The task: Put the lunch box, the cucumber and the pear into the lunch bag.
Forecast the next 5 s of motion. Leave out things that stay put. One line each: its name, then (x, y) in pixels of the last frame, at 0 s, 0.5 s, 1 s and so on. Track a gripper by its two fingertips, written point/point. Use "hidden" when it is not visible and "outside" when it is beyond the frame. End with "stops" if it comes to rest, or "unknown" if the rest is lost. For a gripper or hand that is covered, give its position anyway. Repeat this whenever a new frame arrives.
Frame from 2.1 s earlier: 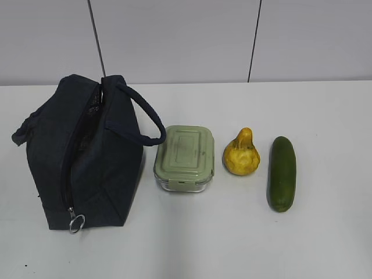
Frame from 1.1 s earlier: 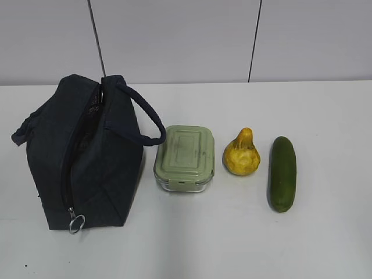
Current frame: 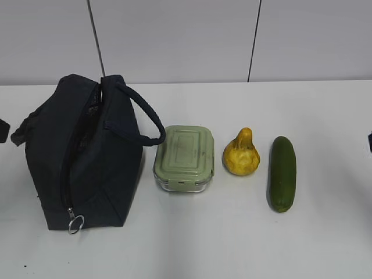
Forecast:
green cucumber: (282, 174) (282, 174) (282, 174) (282, 174) (282, 174) (282, 174) (282, 174) (284, 174) (293, 167) (195, 107) (89, 63)
robot's left gripper: outside/(3, 133) (16, 141)/(33, 142) (39, 154)/(53, 153) (50, 152)/(50, 152) (48, 147)/(48, 147) stops
robot's right gripper: outside (343, 110)/(368, 109) (323, 112)/(346, 112) (315, 110)/(337, 110) (296, 145)/(316, 148) (275, 135)/(297, 133) (272, 155)/(298, 155) (269, 167)/(299, 166) (278, 167)/(297, 165) (225, 66)/(243, 66) (65, 57)/(87, 59)

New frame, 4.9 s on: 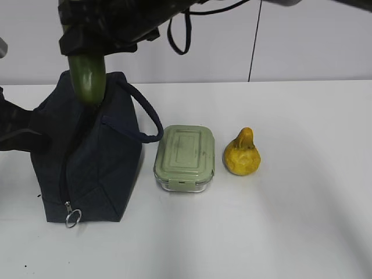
green cucumber: (84, 55) (113, 104) (106, 117) hidden hidden hidden hidden hidden hidden hidden hidden
yellow pear: (241, 153) (241, 153) (241, 153) (241, 153) (241, 153) (231, 145) (182, 100) (133, 55) (94, 89) (110, 130) (101, 122)
robot's right gripper: (69, 47)/(91, 50) (102, 112)/(120, 109) (83, 105)/(116, 98) (163, 67)/(191, 60) (227, 115)/(250, 108) (228, 127)/(251, 120) (236, 130)/(240, 128) (162, 37)/(166, 37) (87, 77)/(91, 77) (103, 118)/(118, 114) (180, 90)/(201, 87)

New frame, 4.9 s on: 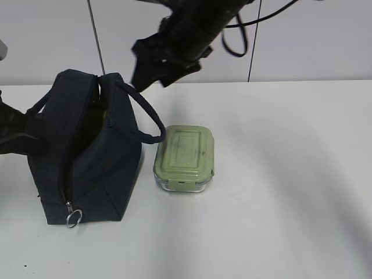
dark blue lunch bag: (86, 148) (85, 149) (85, 149) (85, 149) (85, 149) (85, 149) (85, 149) (87, 154) (89, 159) (91, 164) (88, 159)
green-lidded lunch box: (184, 158) (184, 158) (184, 158) (184, 158) (181, 160) (213, 120) (148, 34) (136, 59) (124, 83) (116, 108) (108, 72)
yellow pear: (101, 122) hidden hidden hidden hidden hidden hidden hidden hidden hidden (116, 133)
robot's right gripper: (141, 85)/(163, 82) (203, 141)/(222, 149) (195, 146)/(213, 157) (195, 152)/(214, 162) (192, 158)/(202, 166) (225, 115)/(236, 122) (163, 27)/(175, 38) (104, 41)/(119, 50) (106, 74)/(122, 79) (133, 105)/(149, 107) (123, 68)/(139, 70)

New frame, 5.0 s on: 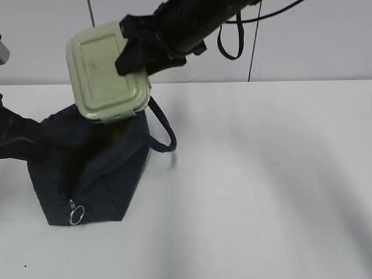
dark blue lunch bag: (88, 159) (89, 154) (93, 147) (101, 143) (98, 152) (99, 152) (99, 153) (97, 155) (96, 155) (96, 156) (112, 150)
green-lidded lunch box: (108, 72) (115, 89) (121, 113) (116, 121) (109, 145) (110, 154) (110, 154) (108, 156) (106, 157) (106, 157) (118, 158)
yellow pear: (116, 133) hidden hidden hidden hidden hidden hidden hidden hidden hidden (129, 129)
robot's left gripper: (45, 154)/(45, 154) (45, 152)/(45, 152) (51, 139)/(51, 139) (66, 141)/(66, 141) (70, 145)/(70, 145) (71, 145)/(71, 145) (71, 145)/(71, 145) (68, 146)/(68, 146) (67, 147)/(67, 147) (66, 148)/(66, 148) (73, 141)/(73, 141)
robot's right gripper: (123, 68)/(139, 70) (125, 73)/(141, 75) (139, 111)/(155, 113) (118, 112)/(135, 116) (93, 133)/(111, 135) (101, 140)/(119, 140) (100, 141)/(120, 139) (92, 112)/(116, 108) (107, 82)/(129, 78) (117, 114)/(123, 112) (134, 108)/(134, 108)

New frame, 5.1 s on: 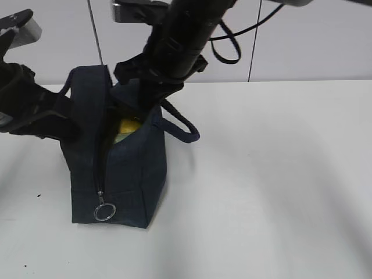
dark blue lunch bag: (115, 149) (136, 150) (156, 151) (176, 153) (177, 153) (177, 153) (177, 153) (177, 153) (176, 152) stops
green-lidded lunch box: (121, 158) (141, 158) (161, 158) (181, 158) stops
yellow pear: (129, 129) (149, 130) (169, 131) (189, 131) (190, 131) (190, 131) (190, 131) (190, 131) (191, 131) stops
robot's left gripper: (77, 136)/(77, 136) (139, 136)/(139, 136) (133, 125)/(146, 127) (97, 102)/(113, 104) (74, 119)/(91, 121) (76, 117)/(91, 118) (76, 118)/(91, 120) (76, 121)/(91, 123) stops
robot's right gripper: (142, 102)/(143, 102) (196, 123)/(197, 123) (192, 115)/(211, 110) (199, 79)/(223, 72) (229, 143)/(249, 128) (233, 157)/(249, 145) (203, 224)/(215, 205) (167, 231)/(179, 214) (156, 233)/(169, 216) (149, 230)/(162, 214) (144, 228)/(158, 214)

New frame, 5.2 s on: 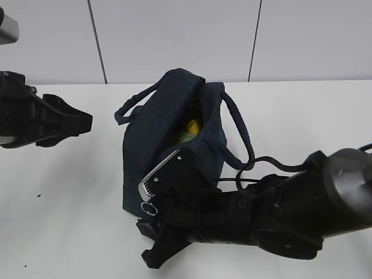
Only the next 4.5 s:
robot's left gripper: (76, 122)/(91, 124) (76, 124)/(91, 126) (76, 125)/(91, 127) (76, 127)/(91, 129) (74, 132)/(89, 136) (80, 151)/(92, 159) (115, 153)/(125, 165) (123, 165)/(132, 177) (146, 172)/(146, 173) (149, 178)/(149, 178)
robot's right gripper: (141, 228)/(154, 213) (148, 224)/(157, 216) (146, 219)/(154, 211) (154, 215)/(155, 215) (161, 167)/(161, 167) (151, 128)/(151, 128) (153, 129)/(153, 129) (153, 129)/(153, 129) (155, 131)/(155, 131) (163, 101)/(163, 101)

